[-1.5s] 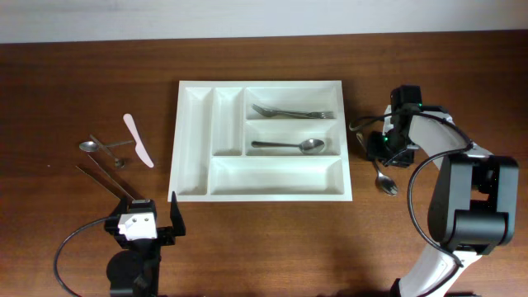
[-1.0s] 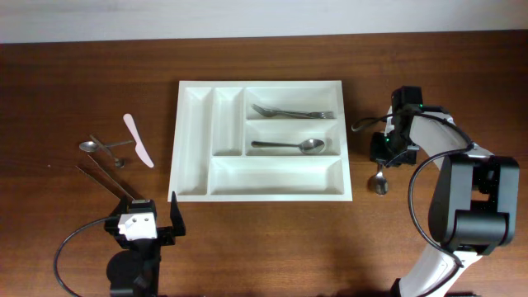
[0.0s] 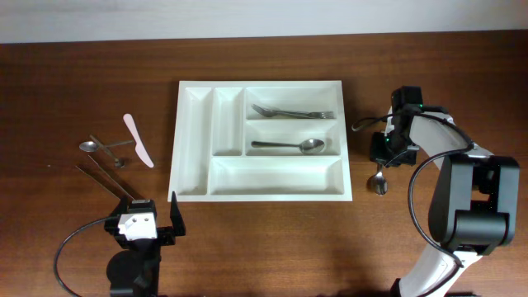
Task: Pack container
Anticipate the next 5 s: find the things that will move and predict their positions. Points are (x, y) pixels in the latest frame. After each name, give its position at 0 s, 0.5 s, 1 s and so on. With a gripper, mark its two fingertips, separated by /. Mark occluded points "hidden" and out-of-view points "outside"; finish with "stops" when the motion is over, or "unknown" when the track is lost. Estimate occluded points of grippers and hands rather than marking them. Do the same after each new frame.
large steel spoon: (380, 163) (383, 156) (386, 149) (374, 142) (340, 138) (305, 133) (297, 143) (291, 149) stops
robot's right gripper: (381, 165)/(381, 165) (381, 164)/(381, 164) (385, 149)/(386, 149) (388, 125)/(388, 125) (341, 114)/(341, 113) (293, 130)/(293, 129) (294, 144)/(294, 144) (292, 158)/(292, 125) (296, 102)/(318, 73) (398, 96)/(437, 105) (398, 96)/(437, 105)

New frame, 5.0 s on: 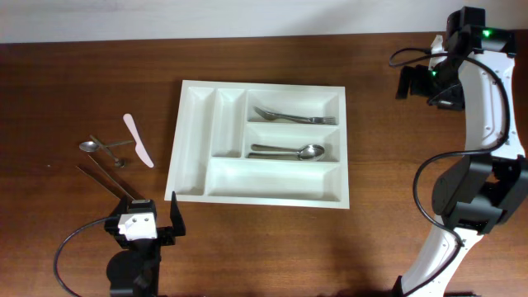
metal tongs: (111, 185) (111, 185) (111, 185) (111, 185) (111, 185) (111, 185) (110, 187) (110, 189) (83, 142) (182, 107) (262, 166)
robot's left gripper: (127, 197)/(172, 193) (112, 192)/(161, 187) (123, 160)/(173, 164) (86, 191)/(126, 162) (113, 203)/(138, 181) (102, 223)/(118, 195) (113, 228)/(129, 205) (120, 215)/(120, 215) (98, 183)/(98, 183) (185, 127)/(185, 127) (244, 171)/(244, 171)

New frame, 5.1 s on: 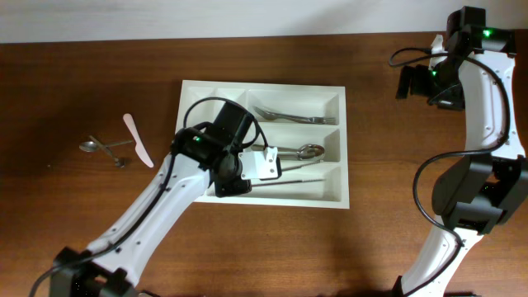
robot's left gripper: (242, 177)/(242, 177) (248, 179)/(248, 179) (248, 165)/(248, 176) (218, 82)/(247, 112) (138, 112)/(178, 105) (106, 165)/(141, 144) (103, 171)/(129, 151) (116, 178)/(140, 158) (115, 173)/(137, 156) (109, 171)/(127, 156) (113, 163)/(131, 149)

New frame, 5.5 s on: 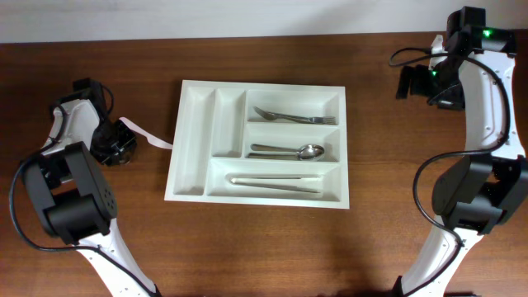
small round-bowled spoon: (111, 151) (112, 150) (116, 152) (136, 132) (184, 117) (203, 121) (205, 127) stops
robot's left gripper: (120, 163)/(132, 154) (124, 164)/(131, 159) (125, 162)/(125, 162) (128, 147)/(128, 146) (203, 126)/(204, 126) (198, 124)/(203, 126) (186, 119)/(202, 124) (118, 130)/(137, 122) (91, 140)/(110, 130) (78, 164)/(90, 151) (85, 155)/(97, 143)

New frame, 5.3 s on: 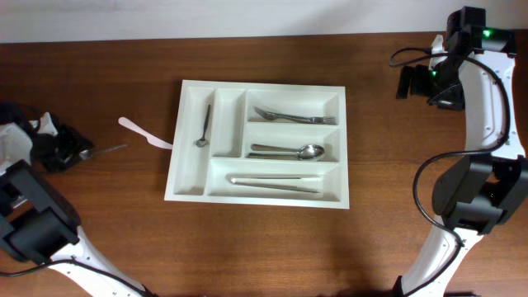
steel teaspoon: (98, 152) (93, 154) (92, 155) (92, 155) (94, 155) (98, 154) (102, 153) (109, 150) (117, 148) (120, 140) (121, 123)
robot's left gripper: (81, 157)/(92, 145) (75, 158)/(84, 145) (76, 155)/(84, 142) (58, 164)/(66, 151) (68, 166)/(76, 154) (72, 154)/(80, 143) (81, 151)/(82, 149) (85, 152)/(87, 149) (99, 148)/(100, 148) (99, 143)/(99, 143) (92, 118)/(92, 118)

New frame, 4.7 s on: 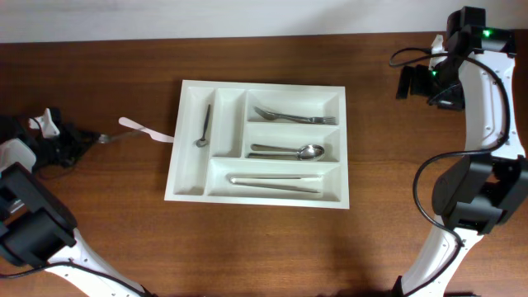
steel teaspoon: (120, 135) (122, 115) (182, 108) (188, 109) (183, 106) (196, 118) (200, 123) stops
robot's left gripper: (98, 134)/(98, 134) (99, 114)/(99, 114) (170, 101)/(170, 101) (165, 102)/(165, 102) (167, 96)/(167, 96) (169, 101)/(181, 98) (163, 105)/(184, 100) (103, 123)/(125, 98) (115, 142)/(132, 110) (112, 124)/(126, 91) (144, 113)/(168, 88)

